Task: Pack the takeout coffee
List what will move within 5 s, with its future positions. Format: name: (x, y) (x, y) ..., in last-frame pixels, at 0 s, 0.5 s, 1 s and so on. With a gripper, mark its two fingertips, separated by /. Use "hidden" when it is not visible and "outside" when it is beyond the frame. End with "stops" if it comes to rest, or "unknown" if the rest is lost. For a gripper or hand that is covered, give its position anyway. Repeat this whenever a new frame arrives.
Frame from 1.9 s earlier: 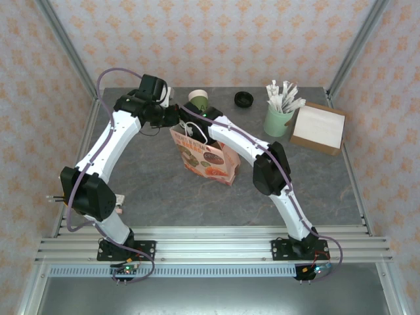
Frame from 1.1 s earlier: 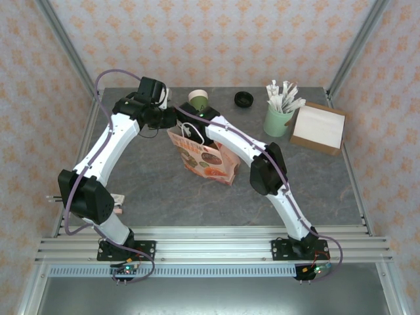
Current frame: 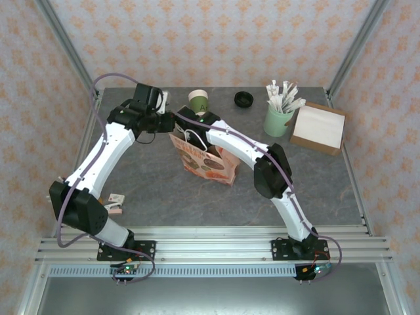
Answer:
printed paper bag: (205, 152) (202, 148) (203, 148) (201, 146) (201, 145) (201, 145) (201, 146) (202, 144) (202, 143) (203, 143) (205, 141)
robot's left gripper: (173, 123)/(173, 123) (172, 121)/(172, 121) (178, 132)/(178, 132) (179, 135)/(179, 135) (179, 138)/(179, 138) (177, 136)/(177, 136) (176, 135)/(176, 135) (176, 135)/(176, 135) (174, 132)/(174, 132) stops
robot's right gripper: (189, 155)/(203, 145) (185, 148)/(199, 139) (186, 152)/(200, 143) (183, 152)/(197, 143) (183, 153)/(196, 143) (183, 154)/(195, 143) (182, 158)/(196, 144) (183, 157)/(198, 141) (185, 155)/(200, 139) (189, 156)/(203, 138) (193, 155)/(207, 137)

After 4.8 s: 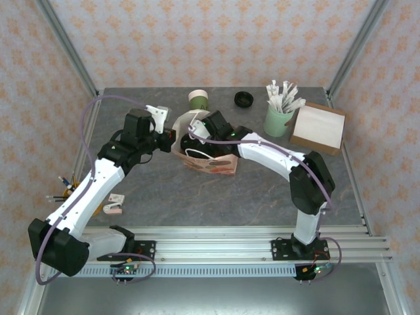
robot's left gripper: (174, 132)/(174, 132) (176, 125)/(176, 125) (178, 122)/(178, 122) (178, 122)/(178, 122) (177, 122)/(177, 122) (176, 121)/(176, 121) (177, 118)/(177, 118) (179, 119)/(179, 119) (174, 120)/(174, 120) (173, 121)/(173, 121) (177, 121)/(177, 121)
robot's right gripper: (192, 156)/(206, 138) (190, 150)/(204, 132) (189, 151)/(203, 134) (190, 151)/(204, 134) (191, 150)/(205, 132) (194, 149)/(208, 130) (193, 147)/(207, 129) (190, 145)/(205, 129) (194, 151)/(210, 136) (195, 147)/(212, 132) (199, 151)/(215, 133)

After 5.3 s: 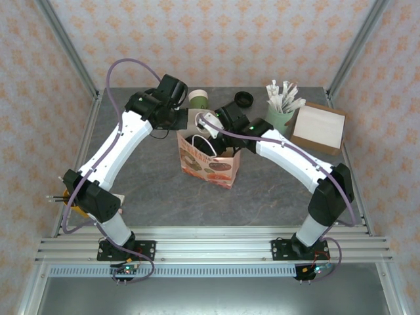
printed paper bag: (209, 150) (212, 153) (221, 154) (229, 150) (217, 145) (204, 139) (199, 137) stops
green coffee cup with black lid: (195, 150) (199, 151) (208, 151) (213, 150) (201, 148) (189, 146) (184, 145) stops
white paper-wrapped straw: (288, 110) (288, 110) (288, 110) (288, 110) (288, 110) (288, 110) (288, 110) (287, 110) (286, 109) (285, 104) (268, 92)
robot's left gripper: (178, 122)/(178, 122) (175, 123)/(175, 123) (178, 125)/(178, 125) (188, 122)/(188, 122) (167, 123)/(167, 123) (161, 120)/(175, 117) (127, 116)/(153, 104) (130, 123)/(154, 110) (130, 123)/(155, 110) (130, 119)/(155, 107) (139, 113)/(164, 103)
robot's right gripper: (200, 152)/(215, 134) (205, 156)/(219, 137) (207, 152)/(222, 133) (220, 138)/(237, 123) (238, 119)/(258, 110) (278, 89)/(302, 99) (294, 100)/(306, 109) (288, 108)/(293, 112) (287, 112)/(287, 113) (300, 108)/(300, 108) (283, 100)/(283, 100)

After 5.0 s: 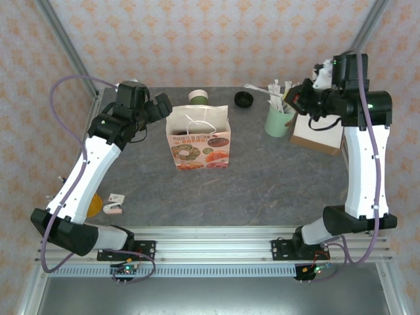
white paper-wrapped straw: (268, 92) (223, 119) hidden hidden hidden hidden hidden hidden hidden hidden hidden
white paper napkin: (319, 127) (319, 127) (319, 127) (319, 127) (319, 127) (319, 127) (317, 131) (316, 138) stops
brown cardboard napkin tray: (318, 129) (318, 129) (318, 129) (318, 129) (318, 129) (318, 129) (316, 133) (316, 139) stops
robot's left gripper: (139, 113)/(164, 103) (143, 113)/(168, 103) (149, 114)/(173, 106) (149, 114)/(173, 106) (138, 121)/(162, 111) (136, 131)/(159, 120) (138, 127)/(162, 115) (141, 127)/(164, 116) stops
robot's right gripper: (284, 100)/(284, 100) (250, 118)/(250, 118) (253, 120)/(253, 120) (212, 117)/(224, 120) (326, 134)/(334, 152) (326, 125)/(338, 135) (312, 139)/(325, 149) (324, 134)/(334, 146) (327, 146)/(335, 154) (327, 149)/(333, 155) (330, 151)/(330, 151)

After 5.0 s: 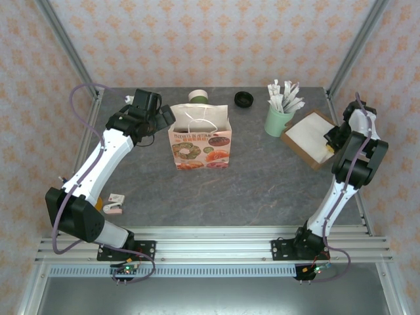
white paper napkin: (316, 138) (330, 127) (284, 84) (238, 92) (217, 99) (172, 108) (161, 100) (158, 100) (166, 99) (172, 96) (189, 99)
robot's left gripper: (144, 127)/(166, 116) (129, 112)/(156, 104) (215, 70)/(230, 92) (244, 78)/(246, 98) (224, 91)/(224, 92) (158, 91)/(158, 91) (137, 89)/(137, 88) (143, 90)/(143, 90) (152, 89)/(153, 89) (157, 82)/(157, 81) (180, 90)/(181, 89)
robot's right gripper: (330, 151)/(331, 151) (340, 121)/(340, 121) (280, 77)/(280, 77) (237, 81)/(237, 81) (226, 81)/(230, 80) (248, 56)/(271, 63) (220, 94)/(242, 88) (220, 124)/(228, 101) (204, 126)/(205, 102) (196, 108)/(197, 98) (198, 92)/(198, 92)

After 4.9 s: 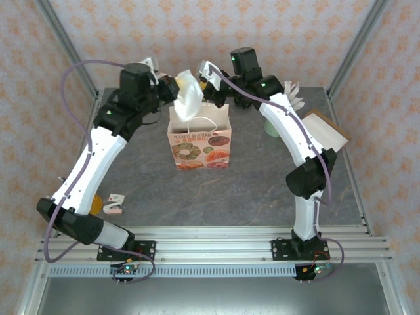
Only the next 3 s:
white paper napkin: (188, 96) (196, 110) (201, 123) stops
robot's left gripper: (174, 83)/(174, 83) (181, 109)/(181, 108) (190, 121)/(197, 119) (158, 105)/(183, 100) (100, 122)/(128, 114) (112, 155)/(136, 149) (126, 151)/(148, 148)
robot's right gripper: (197, 91)/(197, 91) (196, 90)/(196, 90) (195, 89)/(195, 89) (194, 94)/(201, 85) (257, 91)/(284, 84) (298, 139)/(320, 149) (287, 143)/(308, 149)

